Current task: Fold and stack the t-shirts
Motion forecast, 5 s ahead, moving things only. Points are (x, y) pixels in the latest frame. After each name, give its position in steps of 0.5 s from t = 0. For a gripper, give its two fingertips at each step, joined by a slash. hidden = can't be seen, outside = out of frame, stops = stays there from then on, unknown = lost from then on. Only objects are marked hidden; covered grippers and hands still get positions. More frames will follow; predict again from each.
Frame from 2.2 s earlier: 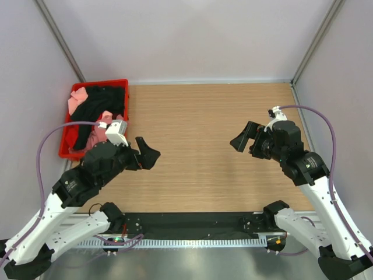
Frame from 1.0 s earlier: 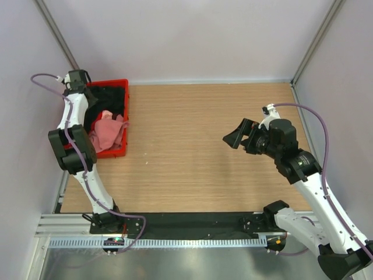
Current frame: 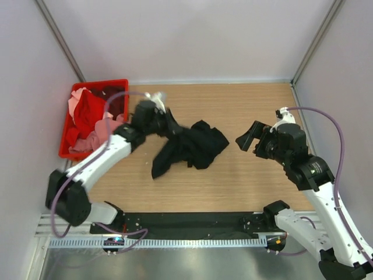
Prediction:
black t-shirt: (192, 147) (189, 159) (191, 158) (201, 146) (206, 147) (202, 166) (203, 166) (203, 166) (203, 166) (204, 163) (207, 151)
robot's left gripper: (180, 129)/(182, 128) (165, 143)/(177, 141) (173, 162)/(175, 162) (161, 111)/(162, 111) (154, 151)/(154, 151) (148, 149)/(163, 147) (162, 151)/(172, 151) (162, 112)/(162, 112) (162, 147)/(175, 148) (176, 146)/(176, 146) (168, 110)/(168, 110)
robot's right gripper: (237, 140)/(255, 145) (224, 147)/(238, 151) (223, 136)/(230, 139) (256, 99)/(256, 99) (261, 127)/(261, 127) (252, 153)/(263, 158) (256, 146)/(265, 152) (269, 98)/(269, 98) (257, 142)/(268, 149) (257, 145)/(261, 148) (269, 104)/(269, 104)

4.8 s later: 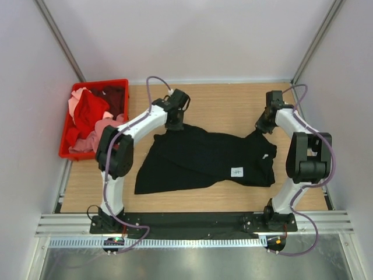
black t-shirt: (205, 159) (210, 140) (208, 159) (208, 159) (208, 159) (208, 159) (211, 154) (212, 153) (213, 149) (206, 133) (211, 151)
robot's left gripper: (176, 131)/(176, 131) (160, 139)/(160, 139) (153, 164)/(165, 163) (154, 163)/(166, 161) (154, 163)/(166, 162) (152, 162)/(164, 161) (142, 154)/(156, 154) (148, 157)/(160, 156) (156, 162)/(156, 162) (154, 137)/(154, 137) (142, 165)/(155, 162)
robot's right gripper: (259, 131)/(259, 131) (270, 128)/(270, 128) (252, 148)/(260, 153) (235, 135)/(243, 137) (236, 133)/(245, 134) (243, 134)/(243, 134) (266, 122)/(266, 122) (274, 134)/(274, 134) (272, 128)/(272, 128) (286, 109)/(286, 109) (277, 149)/(277, 149)

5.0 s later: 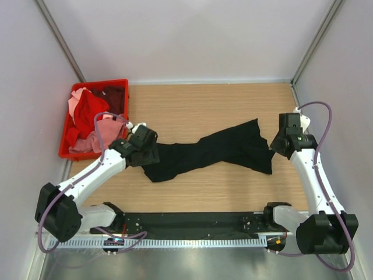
black t-shirt: (211, 152) (211, 152) (211, 152) (211, 152) (211, 152) (209, 149) (198, 127) (219, 126) (215, 136) (205, 103) (226, 102)
robot's left gripper: (143, 162)/(156, 159) (165, 143)/(176, 145) (169, 143)/(179, 145) (143, 137)/(153, 136) (148, 142)/(155, 141) (152, 143)/(152, 143) (132, 98)/(132, 98) (98, 91)/(98, 91) (104, 83)/(104, 83) (115, 48)/(115, 48) (101, 55)/(101, 55)
robot's right gripper: (277, 149)/(277, 149) (267, 146)/(267, 146) (263, 145)/(263, 145) (262, 144)/(262, 144) (261, 144)/(261, 144) (261, 144)/(261, 144) (288, 98)/(288, 98) (344, 85)/(344, 85) (347, 54)/(347, 54) (307, 21)/(307, 21) (335, 19)/(335, 19)

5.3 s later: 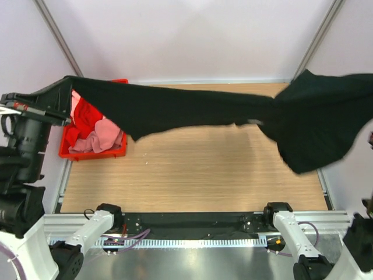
black t-shirt: (248, 113) (225, 144) (207, 146) (204, 133) (203, 133) (203, 135) (203, 138) (204, 142) stops
robot's left gripper: (72, 74)/(72, 74) (112, 71)/(112, 71) (144, 88)/(144, 88) (142, 82)/(142, 82) (140, 79)/(140, 79) (140, 93)/(140, 93) (136, 100)/(136, 100) (140, 111)/(141, 111) (135, 117)/(138, 117) (146, 116)/(151, 116) (146, 122)/(150, 121)
robot's right gripper: outside (347, 23)/(347, 23) (268, 68)/(268, 68) (251, 67)/(251, 67) (253, 66)/(253, 66) (261, 81)/(261, 81) (266, 101)/(266, 101) (266, 115)/(266, 115) (266, 131)/(268, 131) (259, 118)/(262, 120) (256, 126)/(259, 127)

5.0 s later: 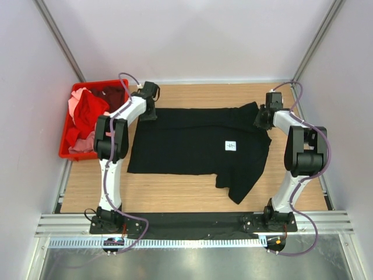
robot's left gripper: (146, 122)/(150, 121) (144, 123)/(149, 123) (156, 114)/(162, 113) (162, 116)/(168, 115) (161, 120)/(167, 119) (161, 119)/(167, 118) (161, 120)/(167, 118) (162, 123)/(168, 121) (200, 130)/(205, 128) (218, 136)/(224, 133) (222, 135)/(227, 133)
robot's right gripper: (256, 126)/(259, 127) (257, 133)/(261, 135) (253, 106)/(258, 108) (236, 122)/(242, 123) (233, 128)/(236, 128) (231, 125)/(238, 123) (230, 124)/(237, 122) (229, 135)/(233, 134) (256, 128)/(261, 130) (257, 134)/(262, 137) (258, 138)/(262, 140)

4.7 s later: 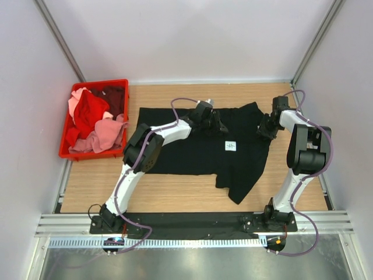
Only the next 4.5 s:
robot's left gripper: (222, 133)/(228, 131) (223, 135)/(228, 133) (227, 133)/(227, 133) (225, 133)/(225, 133) (224, 134)/(224, 134) (214, 140)/(220, 139) (180, 116)/(186, 114) (164, 112)/(170, 110) stops
robot's right gripper: (257, 137)/(262, 140) (259, 138)/(261, 139) (260, 137)/(260, 137) (263, 135)/(263, 135) (264, 146)/(264, 146) (262, 140)/(268, 145) (258, 118)/(264, 123) (263, 117)/(263, 117) (263, 111)/(263, 111) (267, 105)/(271, 109)

